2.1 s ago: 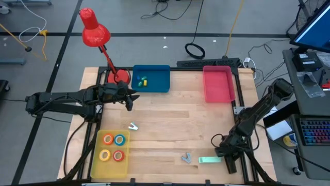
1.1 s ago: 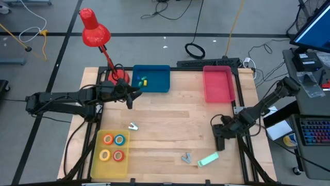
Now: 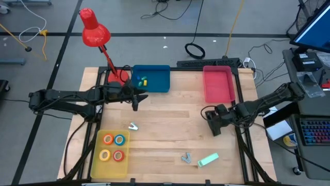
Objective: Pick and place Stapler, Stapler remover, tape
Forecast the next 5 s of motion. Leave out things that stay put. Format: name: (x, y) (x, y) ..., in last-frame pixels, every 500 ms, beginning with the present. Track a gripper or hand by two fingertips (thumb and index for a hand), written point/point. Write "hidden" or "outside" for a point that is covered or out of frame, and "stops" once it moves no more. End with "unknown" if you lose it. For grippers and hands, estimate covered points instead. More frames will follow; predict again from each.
black stapler: (213, 126) (199, 115) (181, 104) (176, 101) (176, 101) (176, 101) (176, 101) (176, 102) (176, 103) (174, 103) (167, 97)
robot's left gripper: (148, 91)/(149, 95) (153, 92)/(153, 97) (160, 92)/(160, 98) (165, 89)/(165, 96) (173, 88)/(172, 98) (178, 91)/(176, 101) (179, 94)/(177, 103) (179, 96)/(177, 105) (179, 98)/(178, 103) (178, 98)/(177, 103) (168, 93)/(168, 98)
robot's right gripper: (214, 124)/(218, 123) (201, 115)/(204, 113) (185, 107)/(187, 103) (182, 104)/(183, 100) (181, 104)/(183, 100) (182, 104)/(183, 100) (181, 104)/(182, 100) (180, 104)/(181, 100) (179, 104)/(181, 100) (179, 104)/(181, 100) (179, 105)/(182, 98)

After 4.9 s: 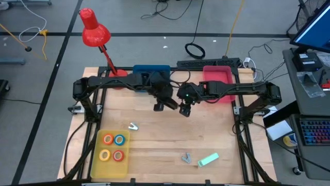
black stapler: (169, 102) (156, 75) (157, 74) (157, 72) (157, 71) (157, 71) (155, 73) (156, 73) stops
robot's left gripper: (171, 97)/(170, 102) (156, 71)/(158, 75) (154, 66)/(156, 70) (156, 65)/(156, 69) (157, 66)/(158, 70) (157, 66)/(157, 70) (155, 68)/(156, 71) (156, 68)/(156, 72) (155, 70)/(156, 74) (153, 70)/(153, 75) (152, 67)/(153, 73)
robot's right gripper: (179, 105)/(182, 98) (180, 104)/(182, 97) (180, 103)/(182, 96) (180, 100)/(183, 94) (178, 100)/(181, 93) (177, 99)/(180, 93) (176, 99)/(179, 93) stops

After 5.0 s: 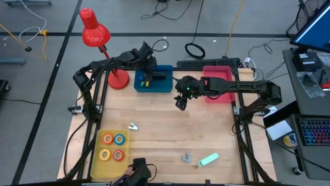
human hand: (134, 175)/(131, 167) (136, 173)/(133, 166) (139, 172)/(136, 164) (140, 173)/(138, 167) (143, 171)/(141, 165) (145, 171)/(144, 164) (144, 168)/(142, 162) stops
robot's left gripper: (152, 67)/(153, 73) (151, 68)/(152, 75) (152, 70)/(152, 77) (153, 73)/(153, 77) (155, 68)/(155, 72) (158, 70)/(157, 74) (156, 69)/(156, 74) (157, 68)/(157, 73) (156, 69)/(155, 73) (155, 67)/(155, 74) (155, 71)/(154, 77)

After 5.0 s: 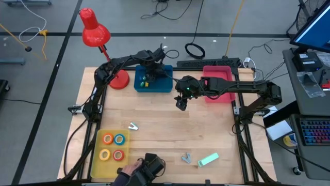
human hand: (143, 166)/(141, 160) (144, 168)/(143, 162) (146, 167)/(145, 161) (146, 167)/(145, 161) (142, 169)/(143, 158) (141, 174)/(136, 165) outside outside outside outside outside
robot's left gripper: (155, 71)/(154, 77) (155, 71)/(154, 75) (159, 71)/(159, 74) (158, 73)/(158, 76) (156, 68)/(155, 74) (154, 62)/(154, 69) (156, 78)/(156, 83) (164, 87)/(165, 92) (168, 100)/(171, 107) (168, 111)/(171, 118) (167, 114)/(170, 121)
robot's right gripper: (174, 98)/(177, 92) (175, 98)/(177, 92) (174, 98)/(177, 92) (174, 98)/(177, 92) (174, 98)/(177, 92) (177, 101)/(180, 94) (193, 122)/(193, 115) (220, 134)/(216, 127) (225, 148)/(220, 141) (222, 156)/(216, 150) (217, 161)/(212, 155)

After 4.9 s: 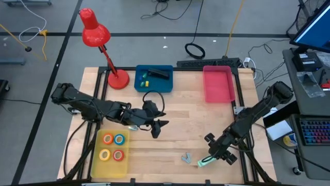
mint green stapler: (208, 160) (207, 161) (208, 160) (208, 160) (208, 161) (208, 160) (203, 148) (193, 127) (185, 110) (184, 107) (184, 107)
robot's left gripper: (167, 114)/(170, 121) (167, 113)/(170, 121) (167, 113)/(170, 121) (167, 113)/(170, 121) (167, 113)/(170, 121) (167, 113)/(170, 121) (168, 113)/(171, 121) (170, 108)/(173, 115) (171, 100)/(173, 108) (175, 103)/(177, 111) (181, 102)/(182, 110)
robot's right gripper: (217, 160)/(212, 154) (216, 164)/(212, 159) (217, 162)/(213, 157) (216, 160)/(213, 154) (216, 161)/(212, 156) (214, 160)/(212, 156) (211, 150)/(210, 146) (196, 126)/(196, 122) (190, 114)/(190, 110) (187, 110)/(187, 106) (189, 110)/(189, 106)

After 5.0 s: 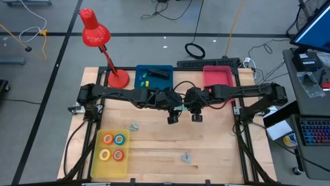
mint green stapler: (184, 107) (184, 107) (182, 108) (183, 108) (183, 108) (173, 96) (161, 80) (158, 81) stops
robot's left gripper: (181, 102)/(182, 110) (180, 102)/(181, 111) (179, 103)/(180, 111) (183, 102)/(184, 111) (182, 106)/(183, 110) (172, 102)/(172, 106) (159, 77)/(160, 81) (158, 78)/(159, 82) (159, 78)/(160, 81) (160, 79)/(161, 83) (158, 74)/(160, 81)
robot's right gripper: (189, 110)/(189, 106) (188, 113)/(188, 109) (186, 111)/(186, 107) (187, 112)/(187, 108) (187, 113)/(187, 109) (190, 114)/(189, 108) (192, 115)/(192, 108) (194, 109)/(195, 102) (191, 107)/(193, 101) stops

